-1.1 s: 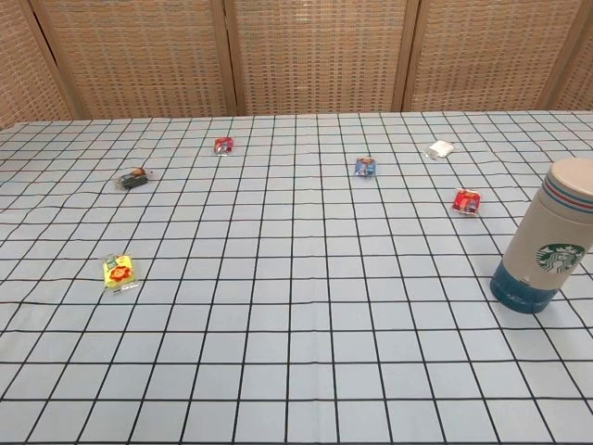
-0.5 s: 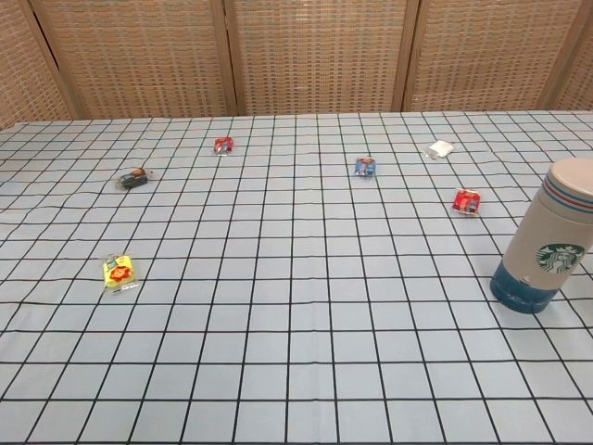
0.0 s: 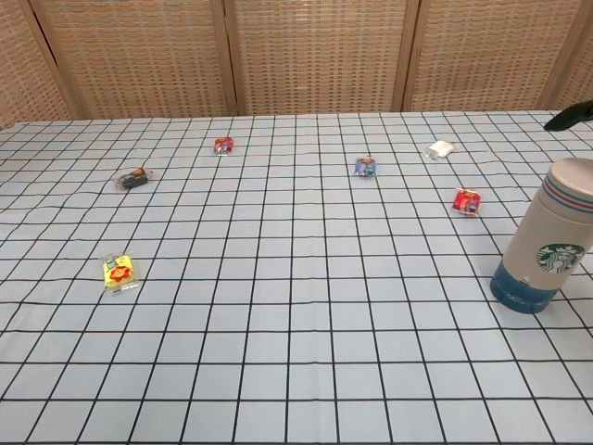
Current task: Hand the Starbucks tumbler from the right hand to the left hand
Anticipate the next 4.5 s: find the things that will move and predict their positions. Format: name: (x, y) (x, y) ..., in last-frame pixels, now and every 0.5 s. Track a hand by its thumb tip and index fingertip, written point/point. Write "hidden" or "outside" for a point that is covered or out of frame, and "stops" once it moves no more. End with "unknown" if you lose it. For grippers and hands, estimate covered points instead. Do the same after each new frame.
Starbucks tumbler: (550, 236) (547, 233) (519, 205) (426, 142) (311, 127) (281, 130) (282, 127) (286, 123) (264, 120) (231, 114)
left hand: outside outside outside (41, 175)/(56, 69) (207, 182)/(230, 86) (283, 189)/(297, 120) (317, 173)/(317, 136) (328, 167)/(325, 137) (307, 163)/(305, 134) (278, 157)/(276, 128)
right hand: (591, 181)/(546, 128) (587, 229)/(522, 182) (547, 210)/(500, 163) (448, 144)/(399, 94) (324, 127)/(278, 74) (290, 130)/(247, 76) (289, 126)/(247, 71) (335, 80)/(303, 38) (399, 19)/(380, 0) outside

